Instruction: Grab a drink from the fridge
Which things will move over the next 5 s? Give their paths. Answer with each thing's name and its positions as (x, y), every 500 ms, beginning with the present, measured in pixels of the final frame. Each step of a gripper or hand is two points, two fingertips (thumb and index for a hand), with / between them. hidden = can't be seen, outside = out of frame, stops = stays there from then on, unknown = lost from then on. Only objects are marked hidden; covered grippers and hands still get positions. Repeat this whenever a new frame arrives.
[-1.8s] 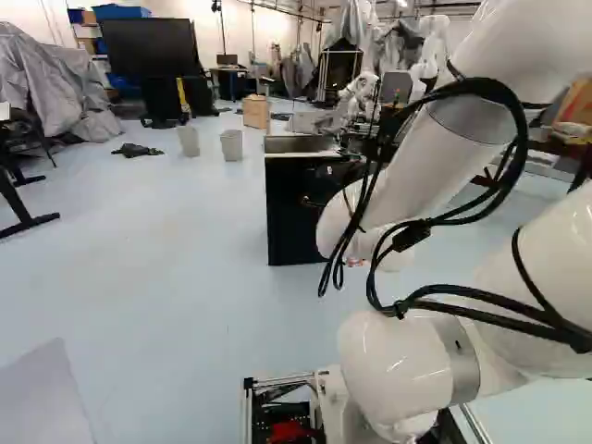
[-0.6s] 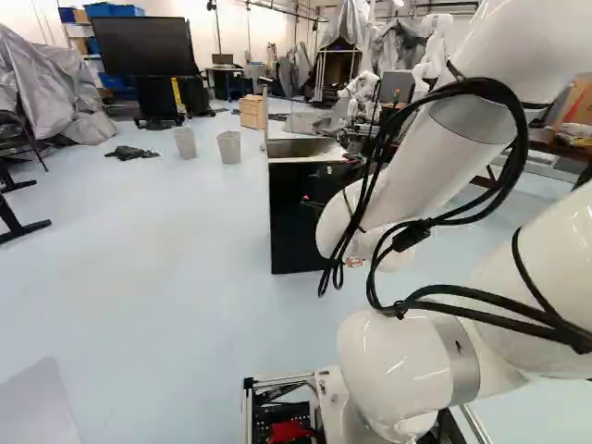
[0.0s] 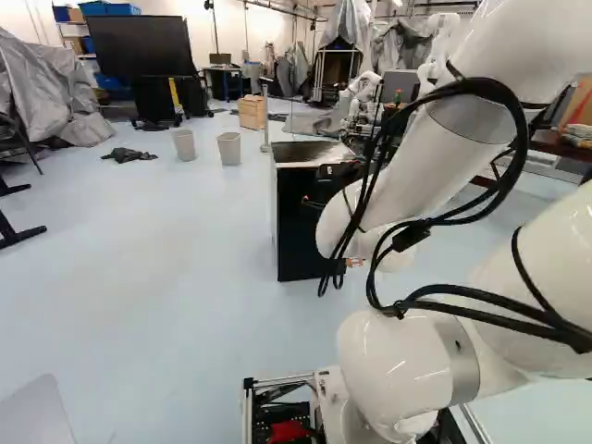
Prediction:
black mini fridge door: (318, 225) (326, 228) (337, 231) (345, 234) (353, 237) stops

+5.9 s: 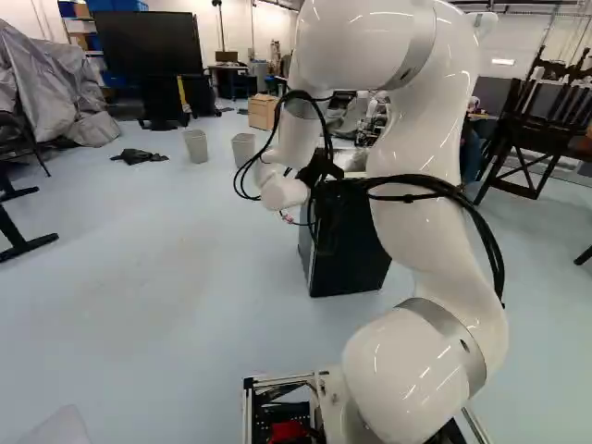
robot's right gripper: (312, 176)/(338, 196) (316, 176)/(342, 196) (316, 176)/(342, 196) (316, 176)/(342, 196) (316, 176)/(342, 196) (318, 176)/(344, 196) (318, 176)/(344, 196) (317, 182)/(343, 201) (318, 181)/(343, 199) (323, 181)/(348, 200) (330, 185)/(356, 205)

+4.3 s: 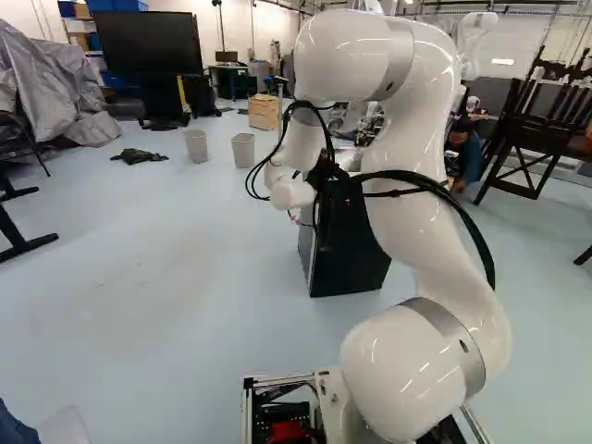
black mini fridge door: (356, 238) (360, 243) (364, 249) (371, 255) (376, 258) (383, 260) (391, 263) (402, 264) (413, 265) (427, 265) (439, 265)
robot's right gripper: (321, 180)/(346, 200) (327, 183)/(353, 202) (333, 189)/(360, 209) (338, 197)/(369, 217) (348, 205)/(381, 227) (362, 213)/(397, 237) (380, 219)/(418, 247) (401, 226)/(441, 258) (423, 231)/(463, 268) (446, 236)/(485, 276) (470, 240)/(506, 283)

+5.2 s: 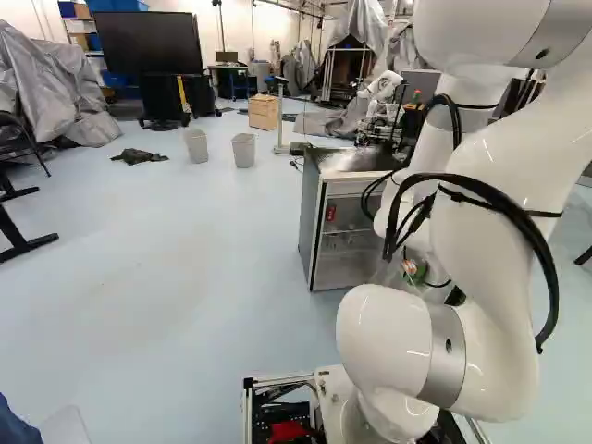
black mini fridge door: (444, 265) (450, 263) (455, 262) stops
robot's right gripper: (479, 241)/(514, 284) (502, 243)/(533, 287) (524, 245)/(552, 290) (531, 249)/(561, 295) (501, 236)/(543, 278) (462, 222)/(508, 255) (421, 210)/(467, 233) (392, 208)/(433, 223) (370, 210)/(408, 218) (354, 213)/(388, 216) (352, 216)/(384, 218)

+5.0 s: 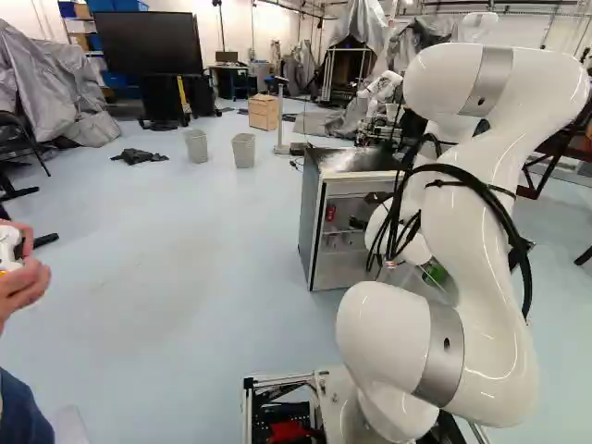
white game controller: (5, 252) (18, 326) (18, 359) (18, 393) (14, 399) (12, 401) (11, 402) (8, 405) (6, 408) stops
hand on the left: (0, 235)/(26, 253) (6, 301)/(40, 315) (4, 334)/(33, 341) (1, 367)/(26, 367) (0, 359)/(26, 370) (0, 359)/(24, 373) (0, 363)/(20, 376) (0, 367)/(12, 378) (0, 372)/(5, 382) (0, 371)/(12, 378) (0, 371)/(15, 377)
hand on the right: (34, 269)/(25, 261) (80, 326)/(58, 318) (81, 358)/(57, 348) (82, 389)/(56, 378) (80, 396)/(51, 385) (79, 398)/(49, 387) (77, 400)/(47, 388) (71, 403)/(41, 390) (68, 404)/(36, 391) (70, 406)/(39, 393) (71, 407)/(40, 395)
robot's right gripper: (352, 216)/(384, 218) (348, 218)/(378, 219) (342, 220)/(369, 220) (335, 222)/(361, 220) (331, 222)/(355, 218) (330, 218)/(353, 213) (328, 214)/(350, 209) (327, 212)/(348, 205) stops

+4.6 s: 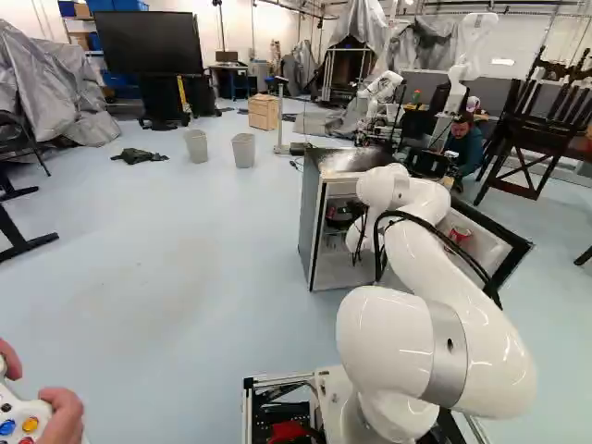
red soda can: (330, 213) (330, 213) (330, 213) (331, 213) (333, 215) (335, 218) (338, 219) (341, 221) (345, 220) (350, 217) (354, 214)
white game controller: (7, 411) (8, 411) (8, 412) (6, 415) (6, 416) (6, 416) (5, 387) (4, 351) hidden hidden hidden
hand on the left: (0, 371)/(14, 376) (0, 372)/(15, 377) (0, 373)/(14, 379) (0, 375)/(12, 380) (0, 376)/(13, 379) (0, 375)/(17, 376) (0, 352)/(18, 356) (0, 324)/(18, 331) outside outside outside
hand on the right: (70, 406)/(40, 394) (71, 407)/(40, 395) (70, 408)/(40, 396) (66, 409)/(36, 398) (68, 408)/(37, 400) (73, 406)/(44, 400) (68, 379)/(42, 375) (60, 347)/(37, 345) outside outside outside
robot's right gripper: (326, 214)/(347, 208) (324, 212)/(345, 205) (322, 211)/(343, 203) (327, 207)/(335, 204) (328, 209)/(335, 206) (329, 214)/(336, 211) (332, 215)/(340, 213) (336, 215)/(344, 213) (340, 215)/(349, 214) (346, 211)/(355, 210) (350, 206)/(361, 206)

